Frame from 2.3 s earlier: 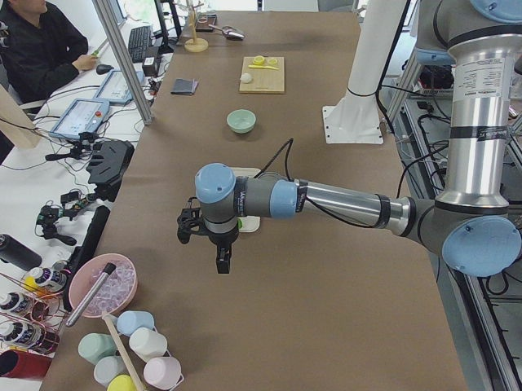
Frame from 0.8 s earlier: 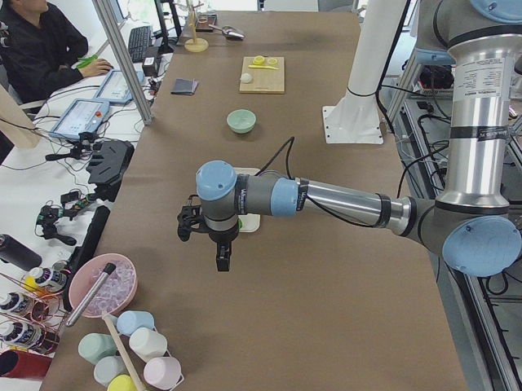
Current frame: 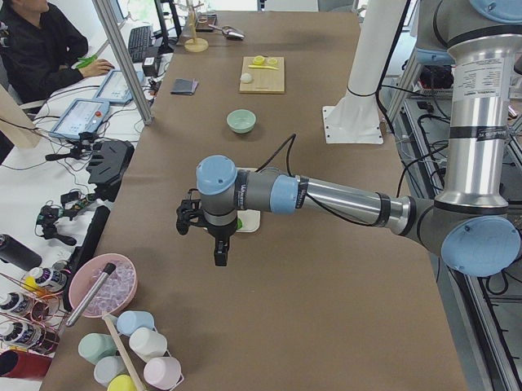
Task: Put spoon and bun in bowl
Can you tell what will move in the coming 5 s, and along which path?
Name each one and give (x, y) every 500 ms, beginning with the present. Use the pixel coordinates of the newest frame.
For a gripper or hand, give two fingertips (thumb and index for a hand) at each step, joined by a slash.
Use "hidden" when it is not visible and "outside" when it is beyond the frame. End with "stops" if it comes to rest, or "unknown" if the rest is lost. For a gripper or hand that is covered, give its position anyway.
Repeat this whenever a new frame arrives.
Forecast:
white spoon: hidden hidden (240, 187) (240, 187) (240, 187) (240, 187) (240, 187) (240, 187) (237, 181) (234, 174) (236, 159)
human hand on the right: outside outside (122, 32)/(130, 29) (126, 35)/(137, 31) (131, 40)/(145, 33) stops
robot's left gripper: (220, 256)/(224, 229) (199, 202)/(207, 177) (205, 180)/(210, 156) (212, 178)/(213, 157) (218, 174)/(215, 156) (235, 176)/(231, 160) (244, 181)/(241, 167) (244, 189)/(241, 175) (242, 190)/(241, 181) (238, 183)/(237, 180) (233, 156)/(233, 153)
robot's right gripper: (262, 9)/(264, 2) (259, 3)/outside (258, 2)/outside (258, 3)/outside (256, 5)/(257, 0) (256, 6)/(257, 2) (256, 7)/(256, 2) (256, 8)/(256, 3) (255, 8)/(255, 3) (255, 9)/(255, 4) (254, 16)/(255, 10)

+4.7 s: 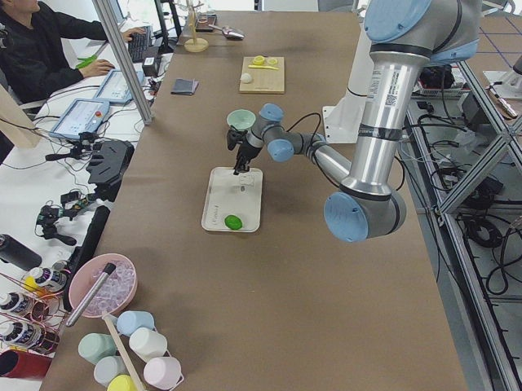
white spoon: (233, 172) (238, 152) (243, 132) (246, 120) (246, 118) (246, 117) (246, 117) (246, 114) (246, 117) (247, 121) (247, 122)
white round bun: (246, 78) (246, 78) (246, 78) (246, 78) (246, 78) (246, 78) (246, 78) (240, 73) (236, 72) (233, 72) hidden
robot's left gripper: (235, 176)/(235, 173) (234, 144)/(234, 141) (245, 127)/(245, 124) (249, 122)/(249, 120) (250, 121)/(250, 119) (250, 121)/(250, 119) (250, 120)/(250, 118) (249, 117)/(250, 114) (248, 116)/(248, 113) (248, 117)/(249, 108) (235, 127)/(240, 115)
robot's right gripper: (255, 10)/(255, 6) (253, 20)/(254, 14) (248, 42)/(251, 34) (247, 65)/(251, 57) (242, 77)/(245, 68) (242, 80)/(245, 72) (243, 78)/(244, 76) (237, 72)/(238, 70) (234, 70)/(235, 69) (232, 70)/(232, 70) (230, 83)/(231, 82)

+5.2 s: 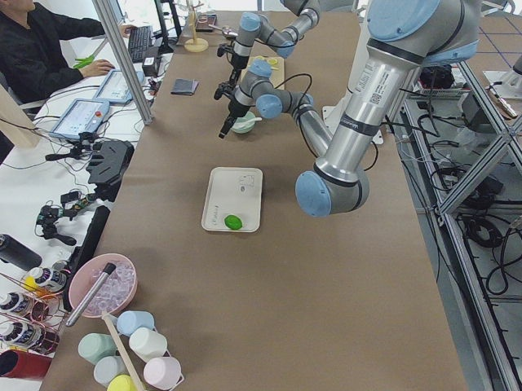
human hand on the right: (128, 36)/(136, 29) (128, 35)/(136, 28) (127, 35)/(136, 28) (127, 36)/(136, 31) (127, 36)/(137, 32) (126, 35)/(135, 31) (119, 39)/(127, 36) (102, 53)/(111, 53) (99, 58)/(107, 59) (104, 57)/(111, 59) (104, 57)/(111, 59)
robot's left gripper: (221, 138)/(228, 126) (205, 142)/(214, 129) (204, 144)/(214, 132) (202, 153)/(212, 141) (195, 172)/(205, 159) (193, 219)/(204, 198) (207, 272)/(215, 243) (210, 271)/(217, 240) (213, 267)/(217, 237) (215, 269)/(218, 239) (213, 272)/(217, 242)
robot's right gripper: (230, 92)/(231, 92) (231, 106)/(232, 105) (231, 109)/(233, 106) (236, 86)/(237, 77) (238, 54)/(237, 45) (246, 23)/(246, 14) (259, 11)/(259, 4) (259, 9)/(259, 2) stops

